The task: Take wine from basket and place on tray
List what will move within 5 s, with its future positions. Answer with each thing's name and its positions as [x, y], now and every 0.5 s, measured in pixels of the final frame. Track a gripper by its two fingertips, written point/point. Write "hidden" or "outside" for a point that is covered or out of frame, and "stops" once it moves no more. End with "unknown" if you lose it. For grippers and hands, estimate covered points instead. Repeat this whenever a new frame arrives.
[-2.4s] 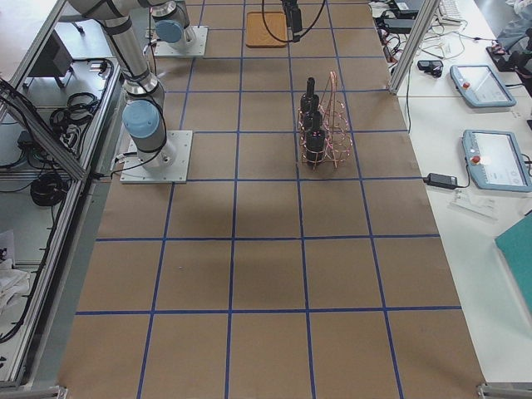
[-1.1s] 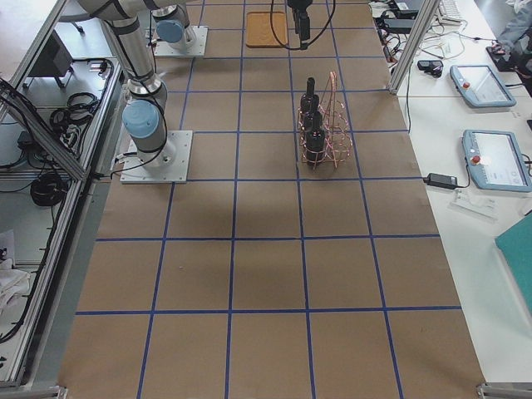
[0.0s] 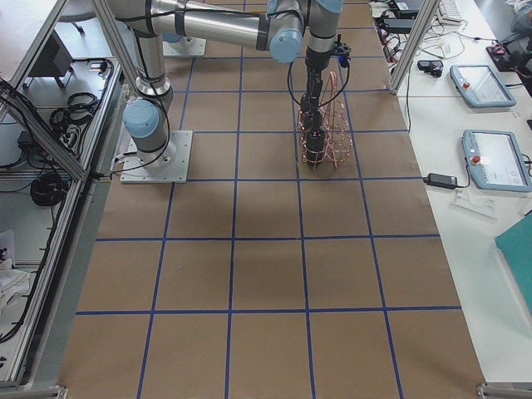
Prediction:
dark wine bottle: [313, 126] [314, 121] [315, 117] [317, 112] [296, 91] [277, 82] [278, 72] [279, 62] [276, 58] [272, 57] [269, 57]
robot's right gripper: [310, 89]/[312, 103] [315, 98]/[316, 108] [316, 102]/[317, 107] [322, 86]/[323, 92] [308, 57]/[309, 64] [285, 51]/[285, 57] [282, 42]/[281, 47] [282, 35]/[280, 39] [282, 33]/[280, 37] [281, 32]/[279, 36] [272, 33]/[269, 37]

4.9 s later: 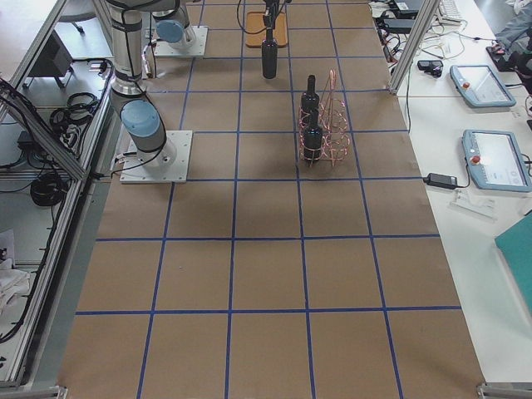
robot's left gripper: outside outside outside outside outside outside/[268, 1] [269, 10]/[267, 22] [268, 26]/[264, 38] [268, 32]/[264, 45] [270, 34]/[266, 46] [270, 37]/[267, 46]
robot's right gripper: [273, 33]/[271, 36] [269, 35]/[266, 39] [270, 32]/[265, 39] [281, 26]/[278, 37] [293, 33]/[295, 45] [295, 38]/[299, 53] stops

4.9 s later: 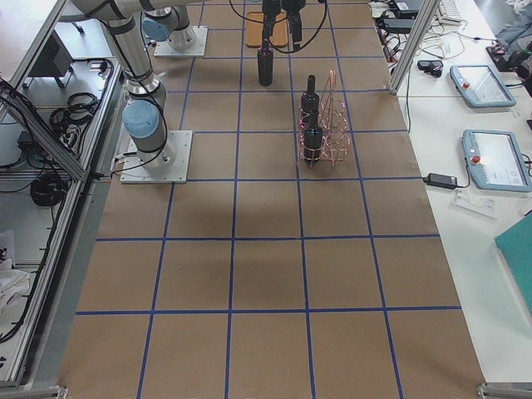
dark wine bottle: [265, 63] [265, 63] [265, 63] [265, 63] [266, 61] [273, 39] [280, 17] [280, 8] [275, 8] [270, 8] [270, 11]
robot's left gripper: [271, 36]/[267, 46] [269, 40]/[267, 46] [269, 40]/[266, 47] [268, 38]/[265, 47] [266, 41]/[265, 46] [269, 33]/[268, 37] outside outside outside outside outside

